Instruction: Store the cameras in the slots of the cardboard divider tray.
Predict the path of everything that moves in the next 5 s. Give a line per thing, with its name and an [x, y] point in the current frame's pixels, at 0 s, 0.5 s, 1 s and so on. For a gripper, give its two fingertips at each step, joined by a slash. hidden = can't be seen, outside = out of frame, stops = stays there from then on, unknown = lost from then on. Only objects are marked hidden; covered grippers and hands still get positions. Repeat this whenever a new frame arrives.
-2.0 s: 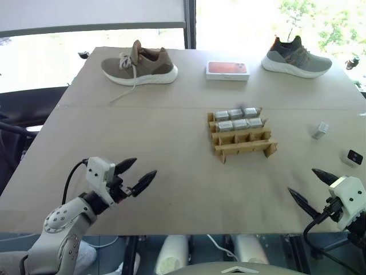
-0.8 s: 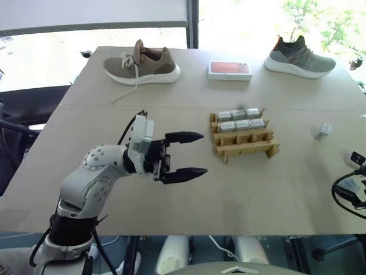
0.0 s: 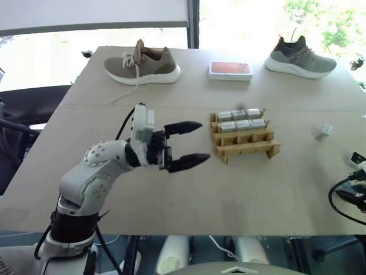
silver wrapped camera: [349, 187] [266, 137] [251, 127] [236, 117] [226, 115] [231, 132] [232, 137] [233, 136] [233, 134] stops
left gripper: [202, 125]/[210, 155] [225, 136]/[229, 138] [227, 127]/[230, 129] [229, 119]/[231, 121] [229, 117]/[230, 120] [233, 132]/[231, 138] [233, 136]/[230, 143] [234, 134]/[232, 142] [232, 129]/[234, 141] [229, 123]/[236, 140] [225, 116]/[238, 139]
right gripper: [335, 191]/[351, 176] [262, 148]/[268, 130] [254, 144]/[266, 123] [247, 141]/[263, 115] [260, 137]/[280, 113] [275, 136]/[293, 110] [285, 149]/[301, 119] [304, 143]/[317, 109] [315, 146]/[327, 117] [328, 152]/[342, 132] [342, 159]/[357, 146]

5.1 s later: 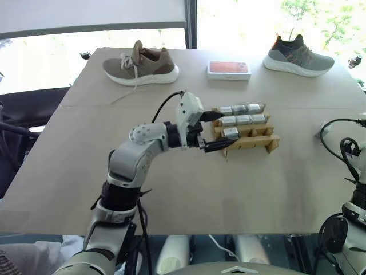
black-faced silver camera: hidden hidden hidden [266, 109] [251, 108] [244, 103] [245, 113] [249, 128] [248, 130] [246, 130] [244, 130]
left gripper: [225, 115]/[238, 139] [233, 112]/[243, 129] [243, 108]/[250, 116] [254, 104]/[256, 103] [253, 106]/[255, 105] [246, 104]/[248, 103] [247, 113]/[249, 116] [251, 126]/[251, 133] [250, 128]/[250, 137] [247, 127]/[248, 137] [240, 123]/[243, 137]
right gripper: [345, 160]/[360, 149] [320, 148]/[334, 134] [288, 133]/[301, 116] [256, 118]/[268, 98] [250, 125]/[264, 101] [253, 129]/[272, 100] [285, 133]/[304, 104] [305, 138]/[321, 108] [311, 133]/[323, 103] [309, 133]/[319, 103] [308, 133]/[317, 105]

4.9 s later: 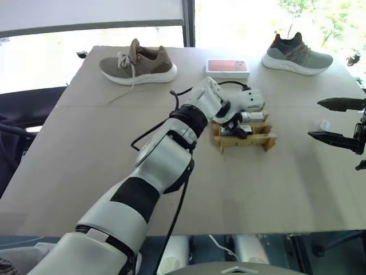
silver wrapped camera: [322, 131] [322, 131] [322, 131] [321, 127] [320, 124] [307, 122] [272, 123] [255, 123] [255, 123] [256, 124] [255, 127]
left gripper: [245, 125]/[246, 138] [223, 114]/[229, 133] [201, 103]/[212, 128] [195, 110]/[205, 138] [187, 111]/[195, 142] [183, 113]/[192, 143] [178, 119]/[188, 148] [172, 121]/[184, 150] [168, 122]/[182, 149] [165, 124]/[180, 150] [159, 129]/[175, 155]
right gripper: [307, 133]/[317, 103] [311, 133]/[319, 112] [315, 132]/[322, 121] [313, 129]/[321, 120] [315, 128]/[321, 118] [303, 128]/[307, 116] [269, 130]/[272, 117] [251, 131]/[253, 116] [251, 131]/[254, 116] [250, 132]/[254, 117] [250, 133]/[252, 120]

